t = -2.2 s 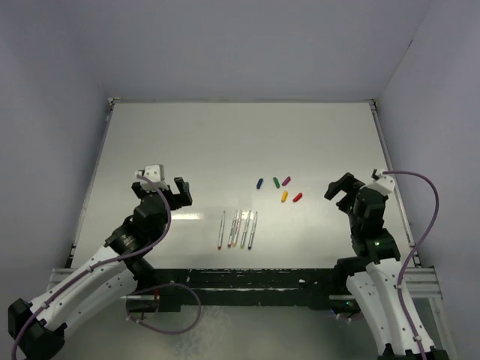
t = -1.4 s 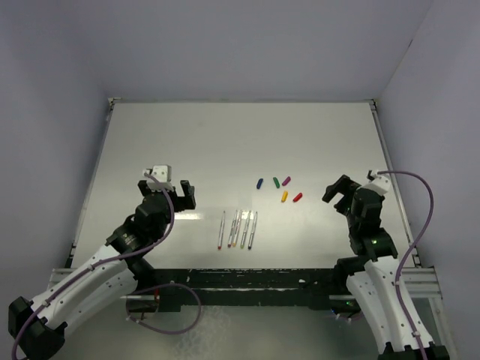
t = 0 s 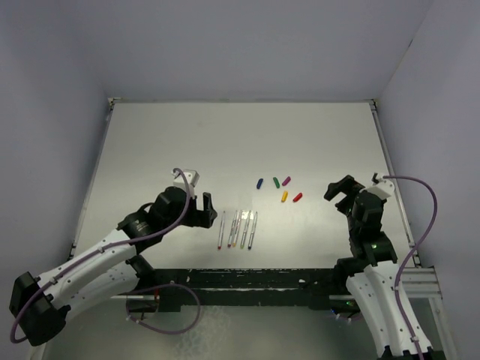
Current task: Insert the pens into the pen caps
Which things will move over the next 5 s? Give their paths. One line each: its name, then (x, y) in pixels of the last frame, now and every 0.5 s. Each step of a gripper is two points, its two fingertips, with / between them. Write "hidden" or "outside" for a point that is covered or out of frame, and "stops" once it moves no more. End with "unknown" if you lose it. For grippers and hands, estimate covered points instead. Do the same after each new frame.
white pen with red ends: (221, 230) (221, 230) (221, 230) (221, 230) (221, 230) (217, 230) (214, 229) (213, 230) (213, 231) (212, 233) (211, 228)
robot's left gripper: (192, 209)/(216, 214) (194, 216)/(218, 221) (200, 219)/(222, 225) (207, 219)/(228, 226) (205, 220)/(225, 227) (205, 224)/(224, 230) (210, 230)/(218, 233) (210, 231)/(218, 233) (213, 235)/(213, 235) (214, 235)/(214, 235) (211, 229)/(211, 229)
robot's right gripper: (331, 184)/(354, 198) (331, 185)/(354, 199) (331, 185)/(353, 200) (331, 185)/(353, 200) (330, 186)/(352, 200) (329, 186)/(351, 200) (330, 186)/(352, 200) (330, 187)/(352, 201) (330, 188)/(352, 202) (331, 186)/(353, 199) (316, 190)/(337, 199)

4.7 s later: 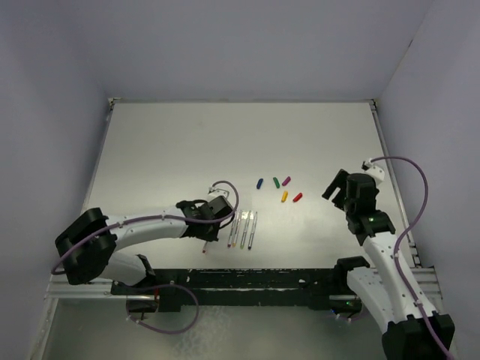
white pen with red ends: (211, 233) (212, 224) (217, 213) (216, 208) (216, 206) (216, 205) (215, 205) (215, 206) (215, 206) (224, 203) (234, 199)
red pen cap: (298, 197) (298, 197) (298, 197) (298, 197) hidden hidden hidden hidden hidden hidden (277, 164)
robot's left gripper: (210, 236)/(210, 236) (211, 225)/(211, 225) (218, 214)/(218, 214) (217, 209)/(217, 209) (217, 208)/(217, 208) (216, 208)/(216, 208) (215, 207)/(215, 207) (214, 208)/(214, 208) (214, 208)/(214, 208) (219, 205)/(219, 205) (236, 205)/(236, 205)
robot's right gripper: (329, 188)/(350, 199) (304, 195)/(325, 202) (298, 193)/(316, 199) (296, 192)/(311, 197) (293, 193)/(306, 197) (296, 193)/(305, 197) (299, 197)/(304, 198) (297, 195)/(305, 198) (302, 197)/(302, 197) (291, 180)/(291, 180) (278, 162)/(279, 161)

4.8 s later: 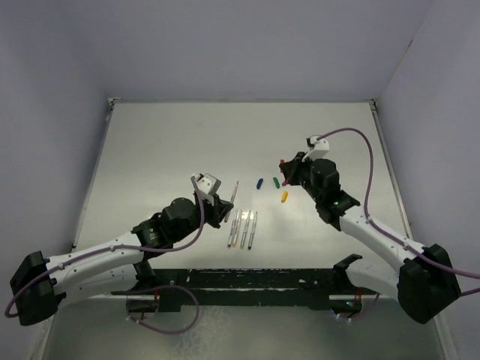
white pen with red ends: (232, 201) (239, 196) (246, 192) (250, 192) (252, 191) (254, 189) stops
red pen cap: (282, 165) (268, 162) (258, 160) stops
robot's left gripper: (232, 204)/(232, 204) (241, 197)/(241, 197) (247, 194)/(247, 194) (250, 196)/(250, 196) (253, 193)/(253, 193) stops
robot's right gripper: (282, 164)/(283, 164) (267, 155)/(268, 154) (257, 160)/(257, 160) stops

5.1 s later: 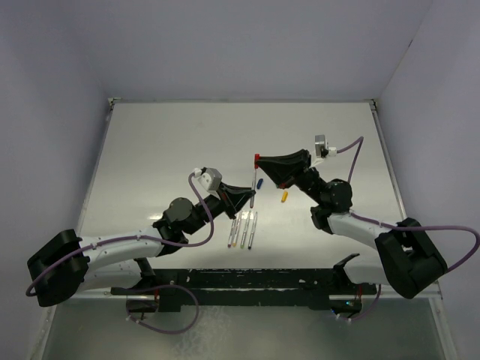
robot's left gripper: (255, 190)/(255, 190) (255, 190)/(255, 190) (254, 192)/(254, 192) (252, 193)/(252, 193) (252, 193)/(252, 193) (252, 192)/(252, 192) (252, 191)/(252, 191) (254, 185)/(254, 185) (252, 182)/(252, 182) (256, 178)/(256, 178) (255, 177)/(255, 177)

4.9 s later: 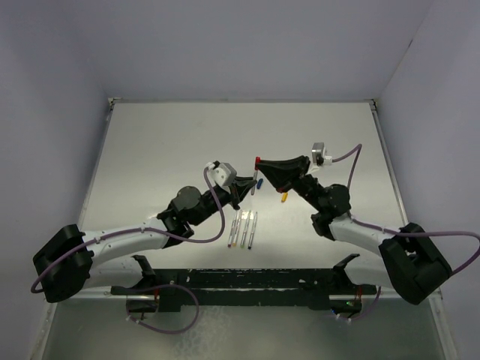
white pen with red ends: (255, 178) (253, 177) (248, 176) (249, 188) (253, 199) (256, 202) (259, 201) stops
red pen cap: (257, 164) (253, 163) (246, 162) (248, 174) (253, 186) hidden hidden hidden hidden hidden hidden
robot's left gripper: (256, 177)/(256, 177) (254, 177)/(254, 177) (252, 174)/(252, 174) (245, 189)/(245, 189) (257, 205)/(257, 205) (258, 206)/(258, 206) (259, 204)/(259, 204) (262, 199)/(262, 199) (261, 198)/(261, 198) (259, 192)/(259, 197) (261, 192)/(261, 198)
robot's right gripper: (255, 165)/(256, 165) (251, 165)/(251, 164) (248, 165)/(251, 160) (253, 166)/(266, 147) (245, 184)/(252, 163) (246, 188)/(250, 172) (246, 182)/(246, 179) (244, 179)/(245, 176) (248, 174)/(249, 171) (247, 175)/(248, 173) (244, 175)/(245, 173)

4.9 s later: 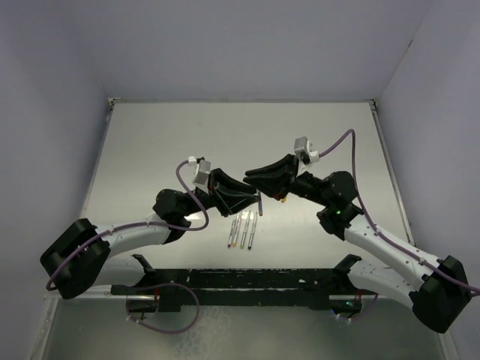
white pen with red ends: (259, 199) (257, 199) (256, 200) (256, 200) (251, 192) (237, 179) (223, 170) (210, 178) (203, 179) stops
robot's left gripper: (260, 191)/(260, 198) (263, 193)/(263, 197) (263, 195)/(263, 195) (260, 195)/(260, 195) (261, 190)/(261, 190) (250, 192)/(250, 192) (226, 163)/(226, 163) (210, 175)/(211, 175) (202, 171)/(207, 172) (205, 168)/(212, 170) (206, 176)/(212, 178)
robot's right gripper: (245, 175)/(246, 172) (243, 175)/(244, 172) (243, 175)/(244, 172) (243, 179)/(243, 177) (241, 169)/(245, 160) (259, 140)/(274, 126) (261, 156)/(279, 150) (265, 164)/(283, 160) (261, 169)/(285, 165) (261, 172)/(285, 168) (262, 177)/(287, 174)

